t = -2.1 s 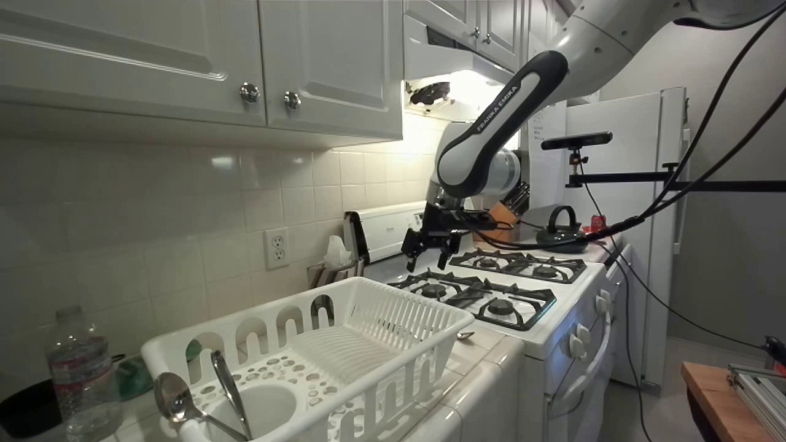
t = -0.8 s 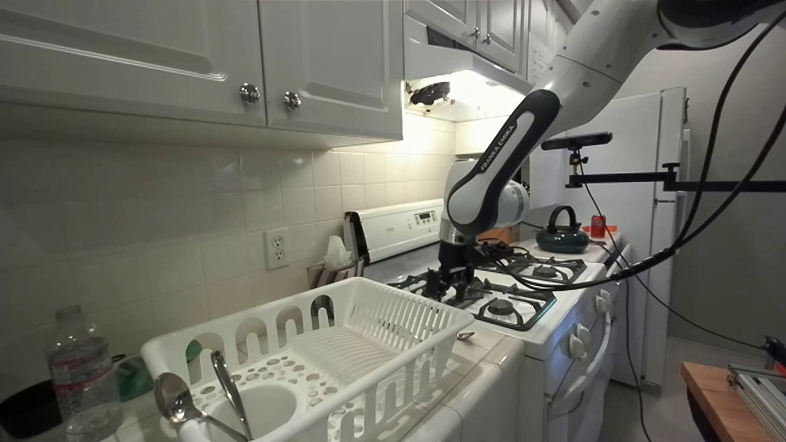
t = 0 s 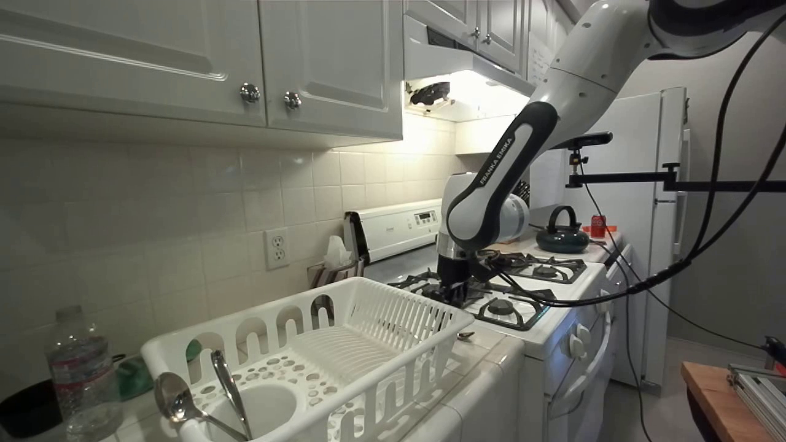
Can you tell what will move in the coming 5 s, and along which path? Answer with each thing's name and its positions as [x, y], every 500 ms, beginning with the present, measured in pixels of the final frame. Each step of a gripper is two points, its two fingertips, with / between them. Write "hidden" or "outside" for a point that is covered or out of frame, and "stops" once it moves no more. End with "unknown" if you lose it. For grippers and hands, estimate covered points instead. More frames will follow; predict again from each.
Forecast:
small metal spoon: [447, 330] [447, 330] [451, 327] [439, 310] [413, 295] [386, 280] [354, 280] [318, 302] [285, 333] [255, 361] [228, 378]
gripper: [454, 320]/[441, 331] [454, 327]/[442, 336] [449, 328]/[446, 330] [437, 319]/[435, 320] [420, 286]/[419, 287] [390, 269]/[389, 270] [351, 278]/[349, 280] [309, 297]/[307, 299] [277, 331]/[275, 333] [246, 363]/[244, 366] [216, 379]/[214, 382]

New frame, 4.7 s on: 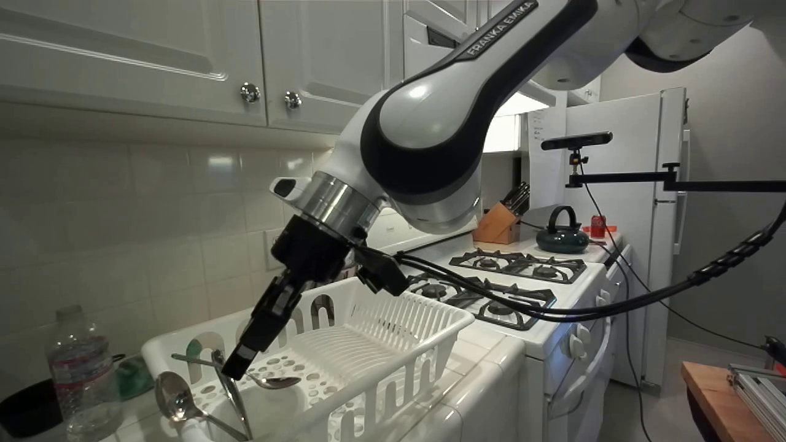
small metal spoon: [242, 373] [215, 381] [230, 391] [248, 400] [264, 409] stops
gripper: [233, 373]/[231, 376] [205, 380]/[203, 383] [204, 377]/[203, 380] [215, 368]/[207, 385] [251, 328]/[236, 353] [312, 272]/[296, 288] [365, 252]/[347, 265] [394, 252]/[373, 262] [423, 255]/[400, 264] [441, 268]/[418, 274] [446, 285]/[424, 290]

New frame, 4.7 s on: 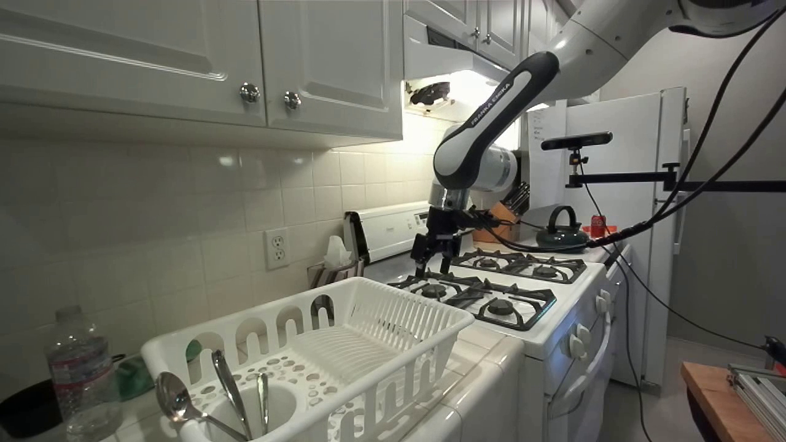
small metal spoon: [264, 409] [264, 409] [264, 409] [264, 409] [264, 409] [262, 410] [252, 415] [247, 418] stops
white plastic dish rack: [314, 367] [314, 367] [314, 367] [314, 367] [314, 367] [313, 368] [304, 370] [300, 372] stops
gripper: [444, 274]/[421, 278] [445, 291]/[423, 297] [432, 302]/[413, 309] [430, 308]/[414, 314] [427, 316]/[413, 319] [420, 314]/[408, 318] [414, 317]/[402, 321] [410, 318]/[398, 323] [407, 321]/[393, 329] [407, 321]/[394, 329] [407, 321]/[402, 325]

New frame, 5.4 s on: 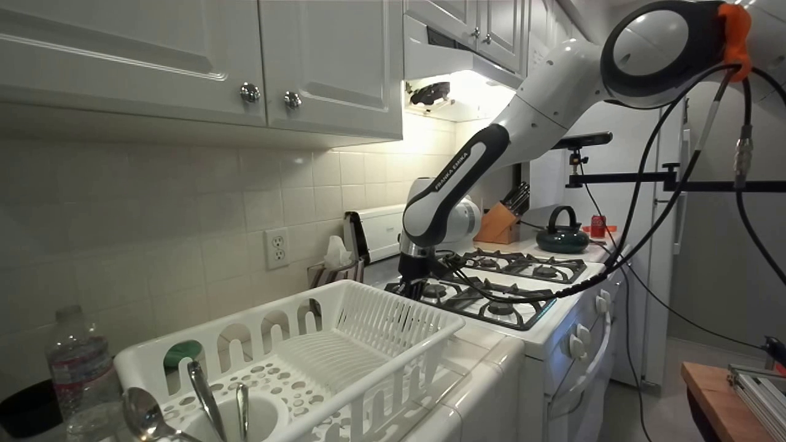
metal fork: hidden [410, 282] [395, 273] [364, 267] [327, 283] [286, 311] [245, 340] [220, 351] [200, 359] [180, 363] [157, 362]
gripper: [407, 321]/[404, 323] [403, 298]/[399, 301] [390, 270]/[386, 272] [349, 261]/[346, 263] [303, 266]/[300, 269] [251, 288]/[249, 291] [211, 335]/[209, 339] [182, 361]/[183, 365] [165, 356]/[170, 359] [149, 362]/[155, 365] [120, 360]/[125, 364]

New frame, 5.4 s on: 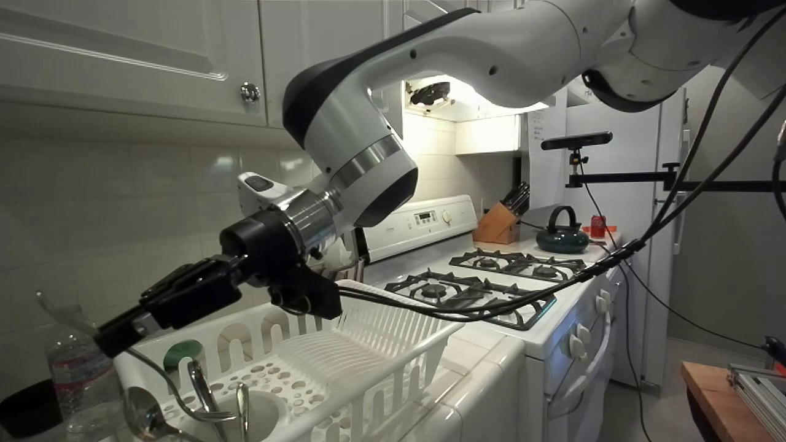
metal fork: [138, 360] [140, 368] [145, 378] [156, 398] [167, 416] stops
gripper: [104, 350]/[106, 355] [109, 357]/[110, 363] [118, 371]/[119, 378] [132, 361]/[136, 378] [170, 325]/[173, 350] [242, 312]/[237, 342] [315, 302]/[300, 327] [377, 296]/[358, 318] [380, 272]/[355, 293] [370, 260]/[340, 276] [368, 255]/[336, 265]

